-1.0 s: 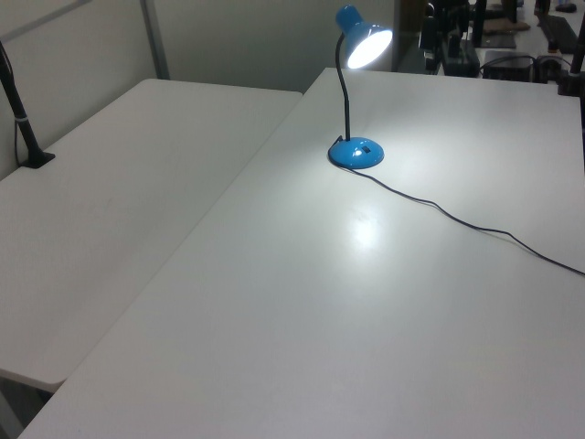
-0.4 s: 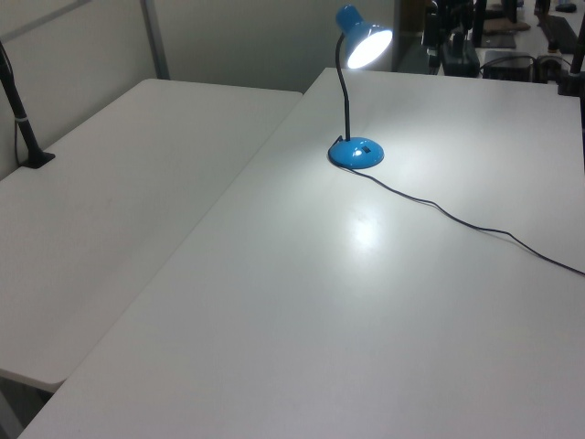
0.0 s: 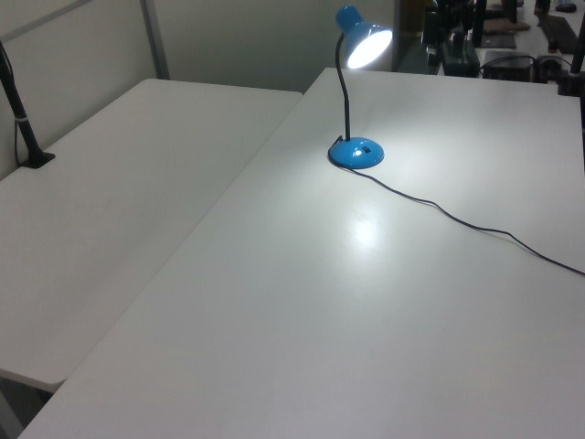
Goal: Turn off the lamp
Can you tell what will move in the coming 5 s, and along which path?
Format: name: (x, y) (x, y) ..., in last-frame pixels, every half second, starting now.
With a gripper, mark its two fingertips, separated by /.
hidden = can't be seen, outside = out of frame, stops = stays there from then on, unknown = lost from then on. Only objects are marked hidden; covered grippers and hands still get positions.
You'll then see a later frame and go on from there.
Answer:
gripper: (455, 55)/(433, 65) (453, 56)/(430, 63) (442, 76)/(435, 79) (424, 106)/(424, 106) (413, 135)/(413, 135) (398, 151)/(397, 151) (380, 146)/(380, 146) (370, 145)/(369, 145) (370, 151)/(370, 151) stops

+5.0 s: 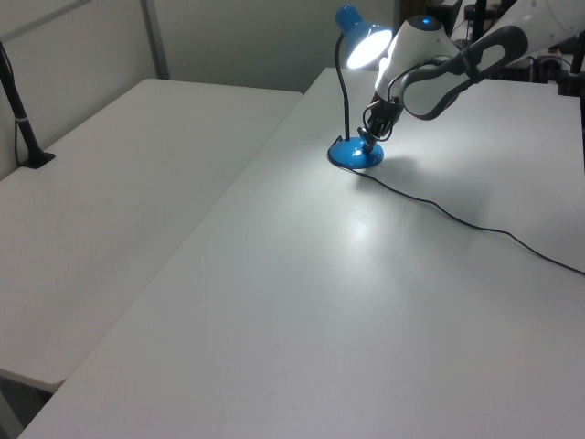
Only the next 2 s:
gripper: (367, 150)/(367, 150) (368, 151)/(368, 152) (377, 149)/(376, 150) (409, 132)/(405, 135) (437, 94)/(418, 110)

